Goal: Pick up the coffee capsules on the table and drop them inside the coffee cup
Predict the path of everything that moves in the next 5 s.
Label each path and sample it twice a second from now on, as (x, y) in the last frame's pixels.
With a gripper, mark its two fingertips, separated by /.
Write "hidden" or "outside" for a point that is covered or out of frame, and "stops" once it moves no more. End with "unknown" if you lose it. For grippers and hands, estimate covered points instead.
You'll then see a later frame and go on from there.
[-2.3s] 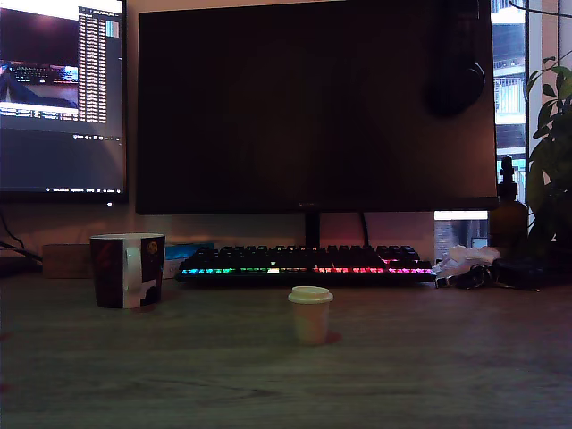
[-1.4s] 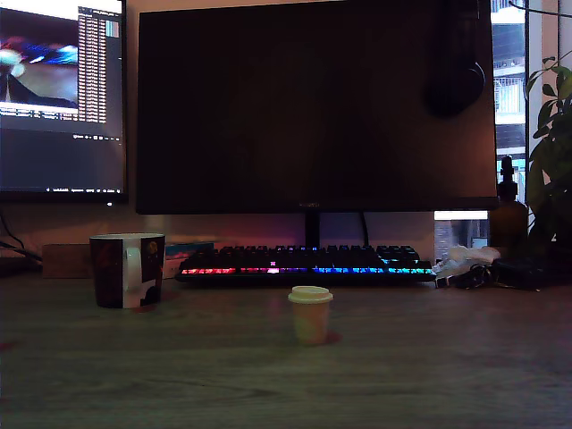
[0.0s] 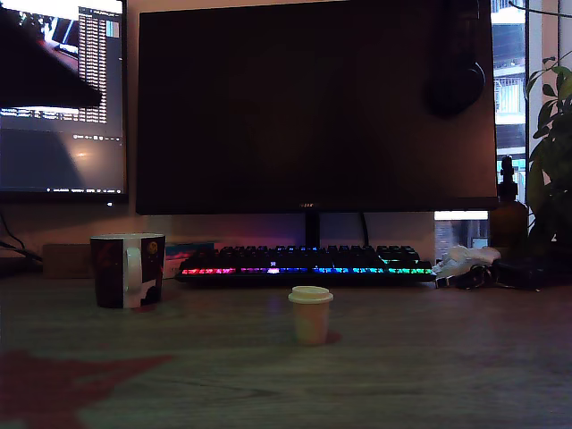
black robot gripper: (100, 97)/(95, 96) (104, 159)/(99, 157) (101, 189)/(96, 187) (129, 223)/(111, 219) (165, 255)/(137, 246) (208, 288)/(179, 273) (256, 324)/(223, 303) (282, 324)/(250, 305) (287, 332)/(257, 312) (295, 335)/(265, 314) (306, 334)/(276, 313)

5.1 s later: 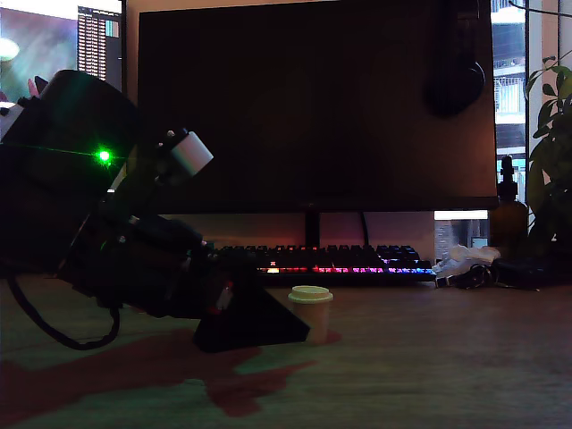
beige coffee capsule: (311, 315) (311, 315) (311, 315) (311, 315) (310, 308) (297, 292) (234, 245) (172, 199) (149, 194) (137, 201) (125, 207)
black robot gripper: (308, 333)/(278, 313) (326, 337)/(298, 316) (346, 334)/(319, 315) (344, 331)/(327, 318) (339, 323)/(325, 312) (322, 306)/(309, 296) (258, 257)/(245, 251) (194, 208)/(181, 205) (170, 204)/(155, 201) (156, 211)/(139, 209) (142, 218)/(122, 216)

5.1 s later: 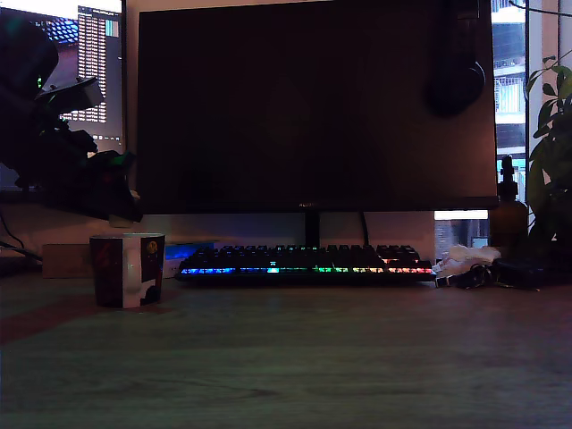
blue coffee capsule: hidden hidden hidden hidden (89, 340) (63, 311) (47, 293) stops
black robot gripper: (139, 219)/(119, 217) (145, 219)/(115, 219) (147, 221)/(110, 223) (126, 148)/(113, 154) outside outside (83, 132)/(77, 134) (80, 138)/(75, 139) outside outside outside

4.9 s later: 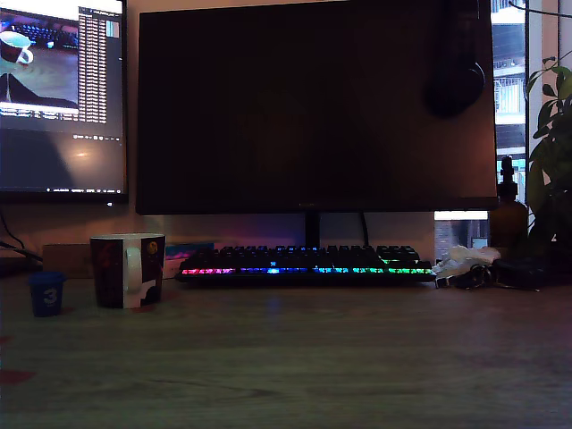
black robot gripper: outside (21, 234)/(2, 228) (36, 261)/(2, 251) (40, 267)/(2, 257) (46, 279)/(7, 268) (53, 294)/(13, 282) (59, 308)/(18, 296) (69, 309)/(27, 298) (80, 306)/(36, 297) (87, 304)/(44, 297) (77, 300)/(52, 295)

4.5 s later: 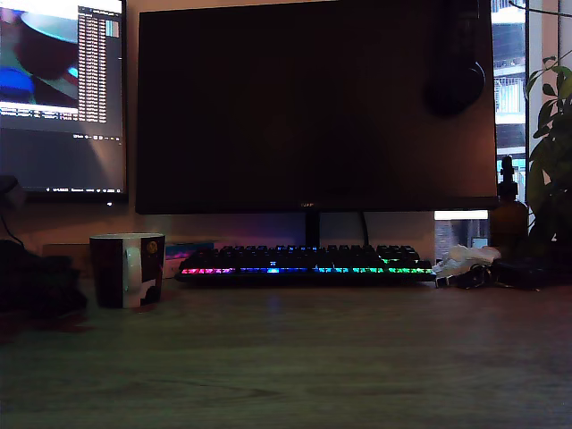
blue coffee capsule: hidden hidden hidden hidden hidden (122, 200) (119, 206) (116, 211) hidden hidden hidden
black robot gripper: (87, 304)/(44, 297) (77, 300)/(52, 295) (77, 271)/(52, 268) (90, 212)/(66, 211) (129, 193)/(108, 194) (140, 209)/(121, 210) (141, 221)/(122, 223) (139, 224)/(117, 226) (147, 221)/(110, 225) (148, 225)/(102, 231) (120, 173)/(103, 176)

